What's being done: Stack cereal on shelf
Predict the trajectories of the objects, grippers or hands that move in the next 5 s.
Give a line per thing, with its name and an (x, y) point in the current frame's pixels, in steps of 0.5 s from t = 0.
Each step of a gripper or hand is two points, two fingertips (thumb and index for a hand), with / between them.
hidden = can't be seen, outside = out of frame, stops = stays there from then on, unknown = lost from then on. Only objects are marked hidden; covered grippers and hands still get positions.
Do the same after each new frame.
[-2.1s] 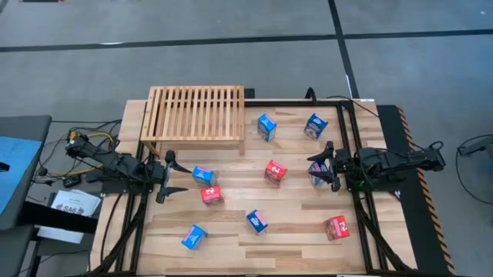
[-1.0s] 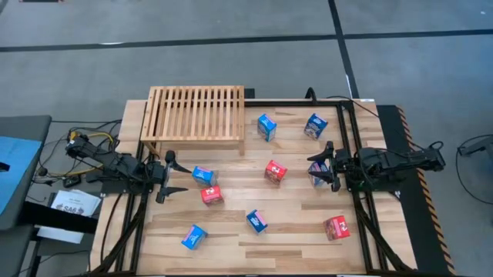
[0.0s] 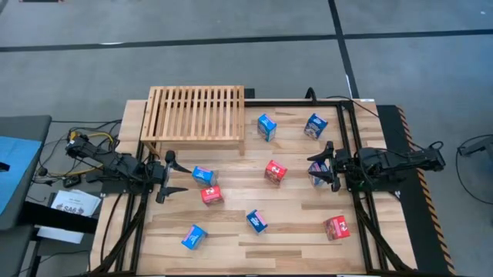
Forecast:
robot's right gripper: (308, 172)/(307, 158) (308, 172)/(307, 158) (308, 172)/(307, 158) (308, 172)/(307, 158) (308, 172)/(307, 158) (309, 171)/(307, 159) (313, 164)/(310, 152) (317, 150)/(316, 138) (309, 146)/(313, 137) (308, 153)/(316, 150) (313, 162)/(323, 159)

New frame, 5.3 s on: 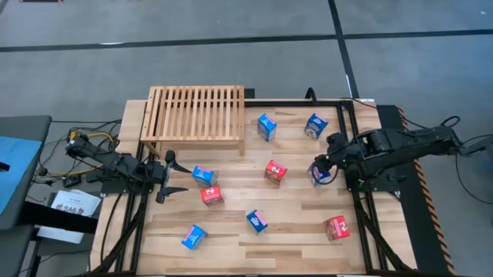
dark blue cereal box: (319, 173) (319, 173) hidden hidden hidden hidden (300, 138) (279, 102) (253, 75) (240, 87) (237, 91)
robot's right gripper: (314, 165)/(326, 162) (314, 173)/(330, 167) (312, 175)/(330, 169) (314, 176)/(326, 172) (316, 177)/(325, 174) (313, 169)/(323, 166) (302, 143)/(310, 138) (283, 104)/(290, 98) (259, 84)/(264, 76) (245, 92)/(249, 83) (243, 100)/(244, 89)

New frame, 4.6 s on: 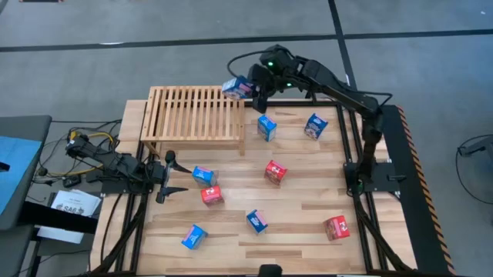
human hand: outside outside (272, 275)/(277, 272) outside (272, 275)/(277, 272) (272, 275)/(277, 272) (271, 275)/(276, 270) (271, 275)/(275, 267) (270, 275)/(274, 264) (271, 275)/(274, 259) (272, 275)/(276, 257)
robot's right gripper: (245, 94)/(248, 85) (243, 99)/(244, 88) (247, 101)/(249, 91) (246, 105)/(247, 95) (245, 102)/(246, 91) (248, 104)/(250, 93) (247, 103)/(249, 91) (244, 101)/(246, 88) (243, 99)/(245, 86) stops

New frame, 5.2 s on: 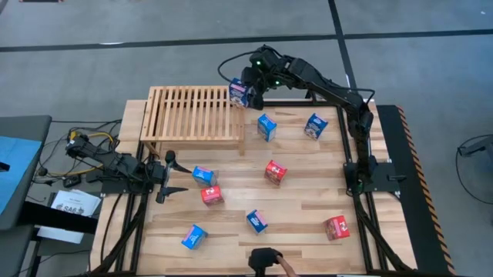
dark blue cereal box: (240, 93) (239, 93) (238, 94) (237, 93) (237, 92) (235, 90) (232, 89) stops
human hand: (273, 275)/(277, 256) (272, 275)/(277, 261) (272, 275)/(277, 266) (271, 275)/(276, 269) (271, 275)/(275, 268) (268, 275)/(272, 265) (265, 275)/(267, 264) (263, 275)/(266, 266) outside outside outside
robot's right gripper: (243, 97)/(247, 79) (252, 100)/(256, 83) (251, 106)/(255, 89) (244, 104)/(248, 86) (244, 101)/(249, 84) (241, 104)/(246, 87) (239, 105)/(244, 89) (235, 107)/(240, 91) (242, 111)/(247, 94) (250, 121)/(253, 106) (262, 131)/(265, 113)

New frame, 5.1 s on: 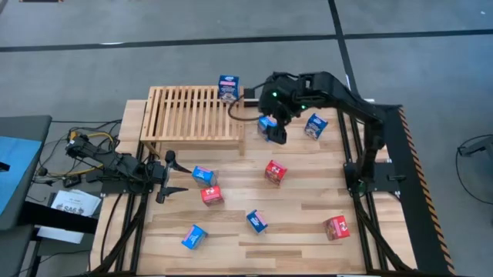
robot's left gripper: (192, 173)/(188, 189) (192, 173)/(188, 189) (192, 173)/(188, 189) (192, 173)/(188, 189) (192, 173)/(188, 189) (192, 173)/(188, 189) (192, 173)/(188, 189) (192, 173)/(188, 189) (192, 173)/(188, 189) (190, 171)/(186, 186) (188, 156)/(186, 169)
robot's right gripper: (263, 134)/(266, 115) (265, 144)/(268, 123) (275, 151)/(279, 131) (291, 160)/(294, 143) (300, 159)/(303, 143) (304, 152)/(309, 136) stops

